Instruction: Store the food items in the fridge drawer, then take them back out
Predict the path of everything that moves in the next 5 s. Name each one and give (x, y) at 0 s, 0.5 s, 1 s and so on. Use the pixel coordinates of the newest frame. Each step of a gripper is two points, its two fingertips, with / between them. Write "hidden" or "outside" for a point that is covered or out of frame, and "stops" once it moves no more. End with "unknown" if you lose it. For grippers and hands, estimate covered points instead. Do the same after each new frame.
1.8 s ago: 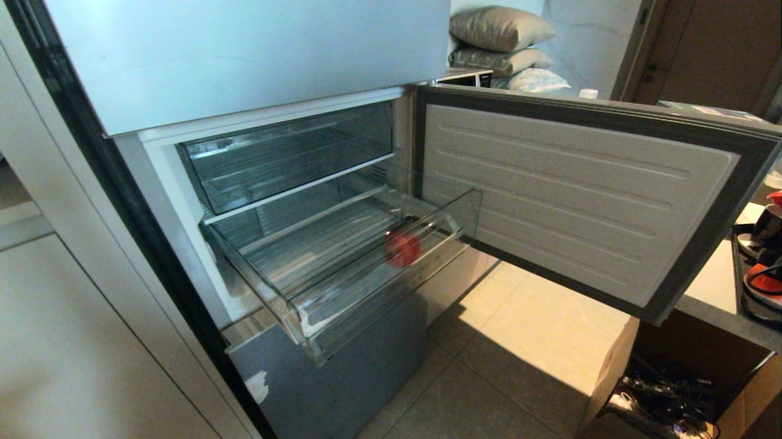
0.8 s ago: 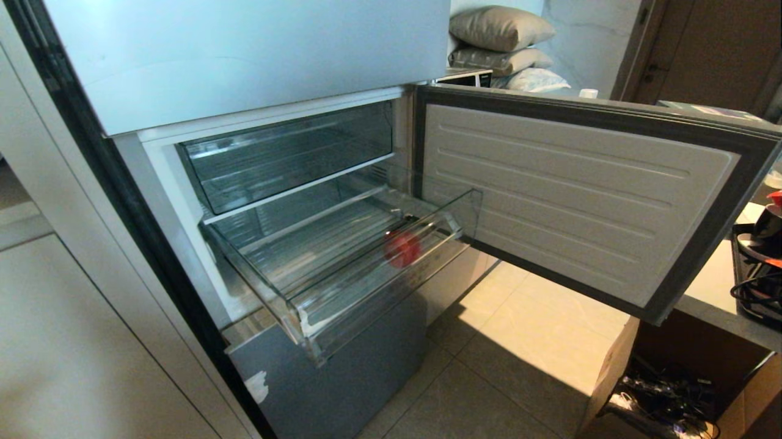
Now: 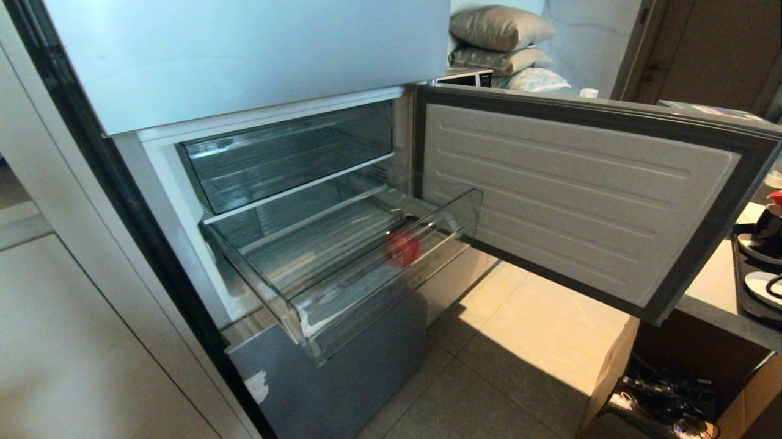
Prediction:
orange bell pepper: hidden hidden hidden hidden hidden hidden hidden hidden hidden (762, 360) (652, 248)
red apple: (402, 249) (402, 249) (402, 249) (402, 249) (402, 249) (440, 250) (508, 259) (601, 278) (611, 282) stops
clear plastic fridge drawer: (342, 256) (342, 256) (342, 256) (342, 256) (342, 256) (385, 254) (460, 256) (559, 266) (569, 270) stops
silver fridge door: (582, 193) (582, 193) (582, 193) (582, 193) (582, 193) (627, 202) (689, 214) (751, 224) (758, 227) stops
robot's right gripper: outside outside outside outside outside outside outside outside outside (737, 348)/outside (618, 233)/(655, 235)

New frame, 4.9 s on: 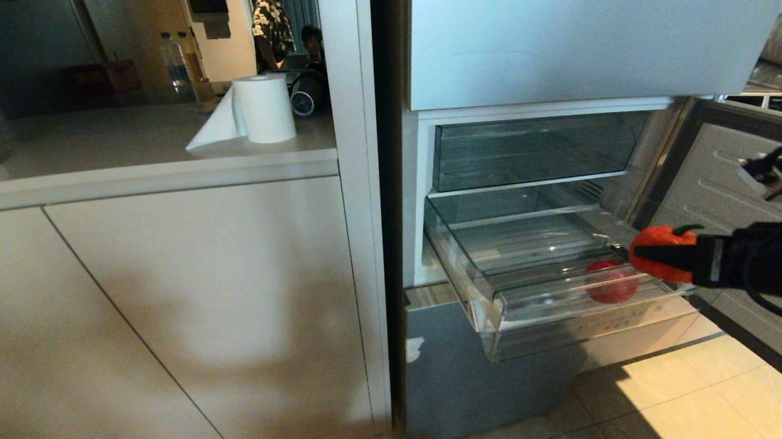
orange bell pepper: (663, 252) (581, 222) (550, 264) (549, 262) (549, 262) (549, 262) (545, 259) (517, 234) (493, 209) (490, 206) (487, 204)
red apple: (611, 282) (611, 282) (611, 282) (611, 282) (611, 282) (611, 282) (606, 278) (566, 246) (531, 214) (526, 210) (522, 207)
clear plastic fridge drawer: (569, 270) (569, 270) (569, 270) (569, 270) (569, 270) (569, 270) (567, 266) (545, 242) (525, 220) (522, 218) (520, 216)
robot's right gripper: (632, 243)/(671, 246) (555, 213)/(587, 215) (527, 225)/(566, 227) (561, 198)/(594, 202) (630, 265)/(631, 265) (650, 324)/(651, 324) (595, 306)/(597, 306) (545, 265)/(546, 265) (511, 241)/(512, 241) (515, 239)/(516, 239) (567, 246)/(568, 246)

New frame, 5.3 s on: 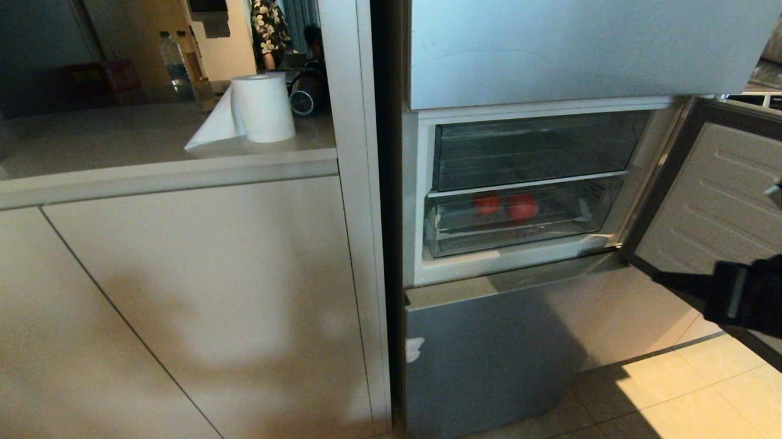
orange bell pepper: (487, 204) (487, 204) (487, 204) (487, 204) (473, 202) (416, 202) (328, 205) (309, 209) stops
red apple: (522, 207) (522, 207) (522, 207) (522, 207) (507, 206) (448, 204) (359, 202) (341, 204) stops
clear plastic fridge drawer: (520, 216) (520, 216) (520, 216) (520, 216) (504, 214) (441, 212) (345, 213) (324, 216) stops
silver fridge door: (758, 227) (758, 227) (758, 227) (758, 227) (745, 225) (697, 216) (621, 202) (601, 198) stops
robot's right gripper: (652, 271)/(653, 271) outside outside outside outside outside outside outside outside outside outside

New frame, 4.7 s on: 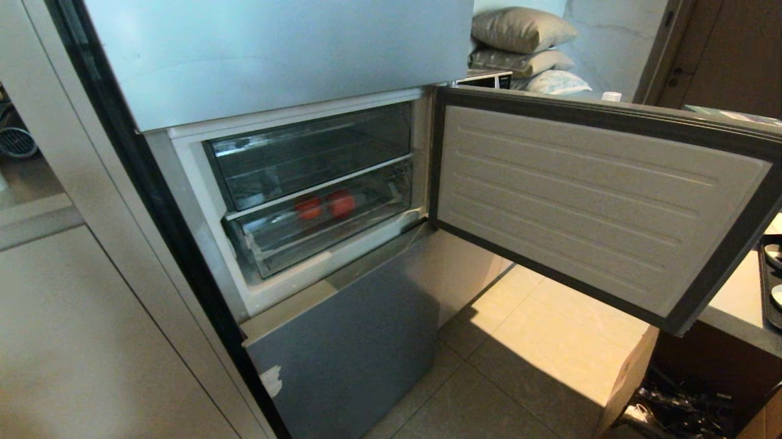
silver fridge door: (601, 198) (601, 198) (601, 198) (601, 198) (601, 198) (601, 199) (600, 204) (599, 208) (593, 218) (582, 227) (569, 237)
robot's right gripper: outside outside outside outside outside outside outside outside outside outside (626, 180)/(626, 181)

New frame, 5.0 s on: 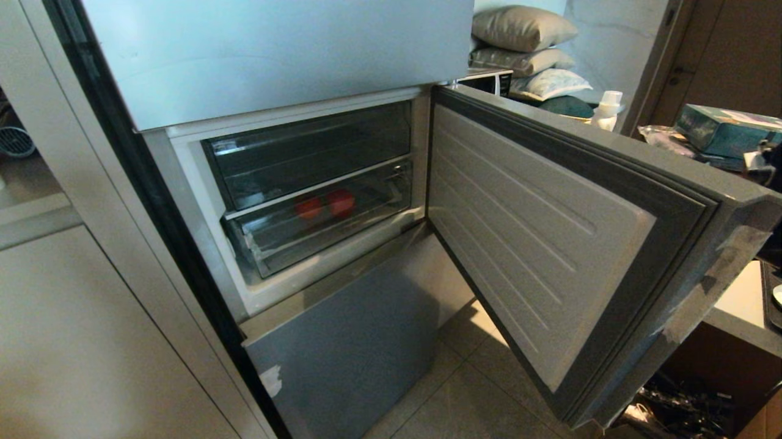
silver fridge door: (569, 237) (462, 249) (388, 229) (316, 206) stops
robot's right gripper: (626, 180)/(626, 181) (474, 192)/(474, 193) (337, 179)/(338, 180) (426, 212)/(427, 213) (723, 337)/(724, 336) outside outside outside outside outside outside

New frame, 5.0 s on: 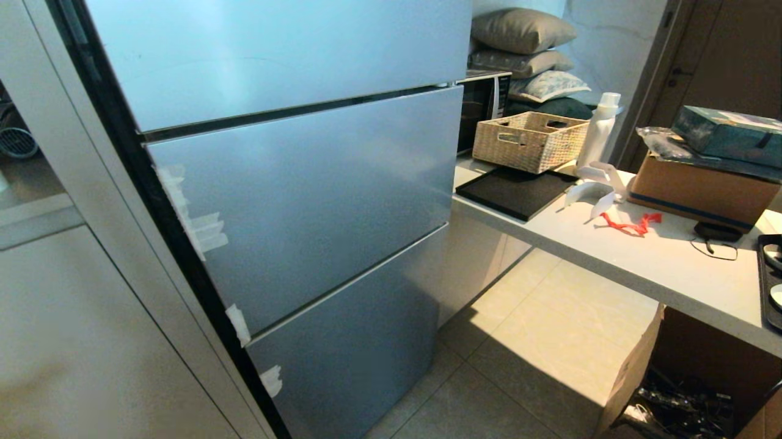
silver fridge door: (312, 205) (312, 205) (312, 205) (312, 205) (312, 205) (312, 205) (312, 205) (316, 210) (317, 212) (322, 216) (330, 222)
robot's left gripper: outside outside (122, 264)/(124, 263) (122, 199)/(123, 197) (144, 193)/(144, 190) (164, 195)/(165, 193) (181, 205)/(182, 203) (187, 216)/(187, 214) (182, 216)/(183, 214) (182, 235)/(183, 233) (201, 246)/(202, 244)

